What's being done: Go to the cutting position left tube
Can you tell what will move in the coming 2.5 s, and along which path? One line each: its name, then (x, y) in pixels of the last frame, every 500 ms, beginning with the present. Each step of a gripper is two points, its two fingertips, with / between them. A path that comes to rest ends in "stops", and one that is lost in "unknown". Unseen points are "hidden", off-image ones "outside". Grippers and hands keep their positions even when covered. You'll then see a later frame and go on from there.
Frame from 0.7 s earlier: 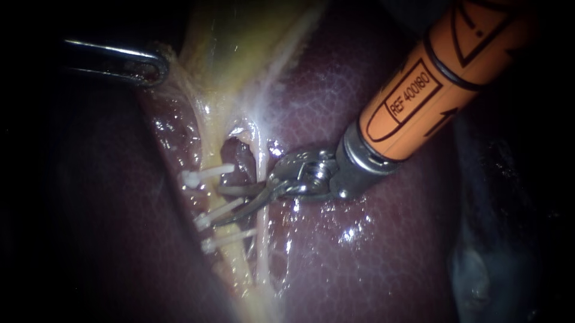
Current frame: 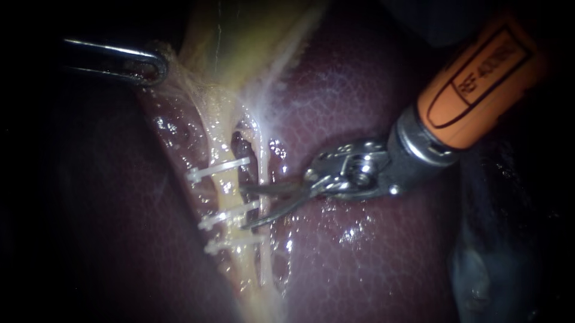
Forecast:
yellowish tube with white clips: (231, 203) (231, 203) (230, 203) (227, 203) (222, 204) (218, 204)
right gripper: (241, 189)/(241, 228) (257, 179)/(258, 216) (244, 175)/(242, 205) (224, 180)/(220, 206) (190, 193)/(196, 221) (165, 197)/(186, 225)

